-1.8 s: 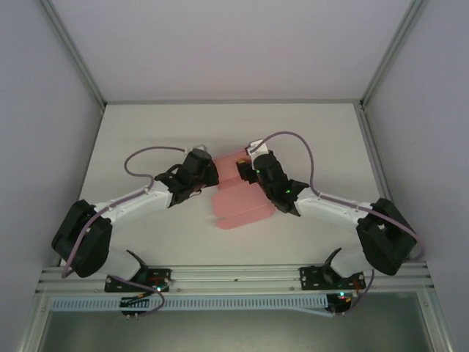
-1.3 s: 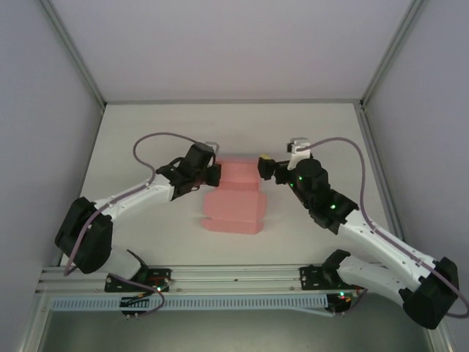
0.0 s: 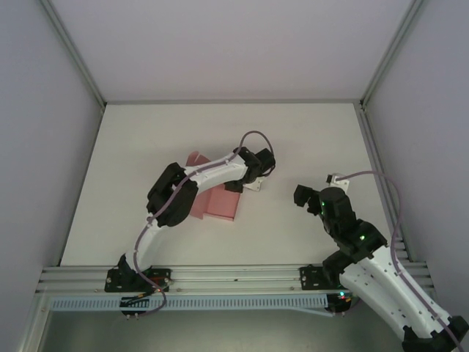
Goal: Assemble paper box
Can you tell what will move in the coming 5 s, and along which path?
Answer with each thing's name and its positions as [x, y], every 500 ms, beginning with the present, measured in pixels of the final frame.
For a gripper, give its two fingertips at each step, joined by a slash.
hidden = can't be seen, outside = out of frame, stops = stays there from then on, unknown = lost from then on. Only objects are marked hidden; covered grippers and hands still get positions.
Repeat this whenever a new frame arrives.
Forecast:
pink paper box: [215, 191] [214, 190] [214, 190] [214, 190] [215, 185] [223, 175] [237, 170] [237, 170] [237, 171] [236, 169] [234, 164]
robot's left gripper: [230, 177]/[230, 178] [237, 165]/[236, 183] [179, 131]/[206, 142] [147, 166]/[173, 158] [147, 169]/[173, 161] [151, 170]/[177, 162] [173, 163]/[198, 162] [197, 148]/[217, 154] [211, 149]/[220, 155] [218, 153]/[218, 153] [216, 144]/[216, 144]
robot's right gripper: [302, 182]/[328, 190] [302, 184]/[327, 191] [270, 180]/[295, 178] [223, 170]/[236, 162] [225, 174]/[226, 173] [249, 178]/[249, 178] [253, 171]/[265, 171] [257, 149]/[276, 144] [250, 156]/[264, 149] [257, 154]/[257, 154] [255, 146]/[255, 145]

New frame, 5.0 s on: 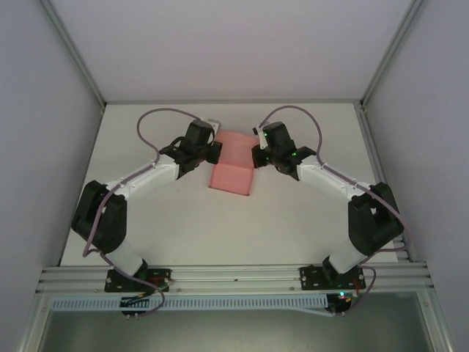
pink paper box: [234, 164] [238, 158] [238, 165] [238, 173] [238, 175] [238, 178] [238, 179] [239, 180] [240, 180] [243, 179] [245, 178]
robot's left gripper: [216, 144]/[216, 144] [223, 141]/[223, 141] [222, 152]/[222, 152] [223, 164]/[223, 164] [225, 162]/[225, 162] [222, 180]/[230, 181] [194, 176]/[218, 174] [195, 170]/[217, 163] [215, 179]/[230, 174] [218, 178]/[231, 174] [223, 176]/[234, 173]
robot's right gripper: [254, 146]/[255, 146] [259, 142]/[259, 142] [257, 151]/[257, 151] [259, 160]/[260, 160] [260, 161]/[260, 161] [259, 168]/[260, 168] [258, 171]/[259, 171] [256, 182]/[258, 181] [256, 184]/[260, 183] [254, 194]/[277, 188] [274, 181]/[297, 184]

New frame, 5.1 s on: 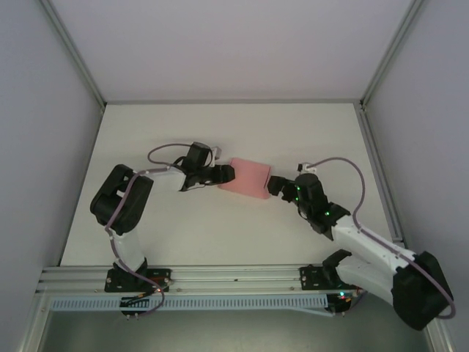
pink paper box: [245, 178] [244, 176] [243, 174] [244, 174] [244, 180] [243, 181] [240, 179] [237, 177] [238, 181] [239, 186] [240, 191]
robot's left gripper: [225, 177]/[236, 174] [228, 180]/[239, 178] [224, 179]/[237, 176] [223, 175]/[232, 173] [224, 177]/[227, 176] [223, 178]/[225, 177] [219, 177]/[224, 174] [213, 155]/[232, 163] [232, 174]/[246, 198] [241, 189]/[248, 215] [243, 188]/[247, 201]
robot's right gripper: [272, 174]/[295, 180] [257, 174]/[276, 177] [257, 168]/[277, 170] [264, 164]/[286, 167] [263, 162]/[282, 168] [252, 169]/[263, 175] [255, 166]/[258, 168] [255, 164]/[258, 166] [258, 166]/[260, 168] [262, 183]/[263, 184] [261, 183]/[264, 185]

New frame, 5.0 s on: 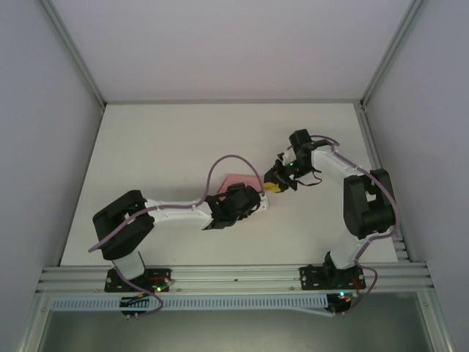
pink paper box: [240, 191] [238, 192] [236, 194] [234, 195] [233, 196] [233, 197] [233, 198] [233, 198] [231, 199] [230, 200] [237, 192]
robot's left gripper: [243, 188]/[247, 201] [243, 186]/[246, 200] [238, 189]/[239, 203] [237, 191]/[241, 212] [228, 177]/[240, 203] [190, 170]/[215, 176] [205, 197]/[219, 196] [215, 196]/[217, 195] [213, 197]/[213, 197] [212, 197]/[213, 197] [208, 180]/[221, 177]
robot's right gripper: [261, 183]/[264, 185] [275, 159]/[288, 167] [278, 164]/[290, 170] [272, 168]/[285, 170] [252, 178]/[265, 180] [243, 188]/[256, 189] [244, 187]/[257, 188] [242, 184]/[257, 187] [244, 184]/[257, 191] [240, 186]/[247, 192] [244, 181]/[249, 186]

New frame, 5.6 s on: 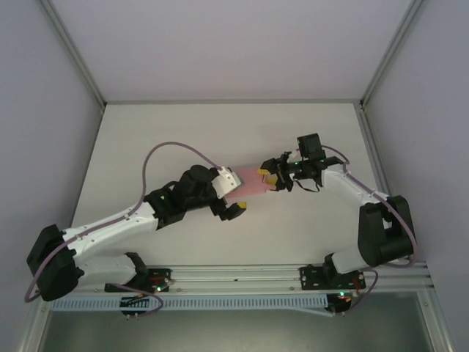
pink paper box: [245, 182] [250, 187] [251, 186] [249, 188] [248, 196] [250, 202] [248, 199] [250, 199] [252, 198] stops
robot's left gripper: [230, 176]/[245, 201] [227, 176]/[240, 201] [232, 179]/[240, 195] [233, 185]/[239, 196] [238, 193]/[241, 205] stops
robot's right gripper: [257, 169]/[261, 178] [259, 176]/[263, 185] [258, 174]/[263, 184] [272, 155]/[285, 175] [289, 151]/[305, 158] [268, 180]/[284, 176] [269, 187]/[283, 180] [270, 189]/[279, 182] [272, 181]/[273, 181] stops

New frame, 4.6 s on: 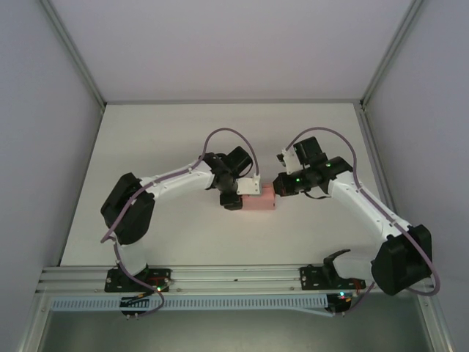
robot's right gripper: [272, 184]/[272, 184] [272, 182]/[272, 182] [274, 184]/[274, 184] [274, 181]/[275, 181] [274, 180]/[274, 180] [272, 179]/[272, 179] [271, 184]/[273, 184] [268, 184]/[277, 182] [272, 179]/[280, 178] [273, 180]/[275, 180] [275, 180]/[275, 180]

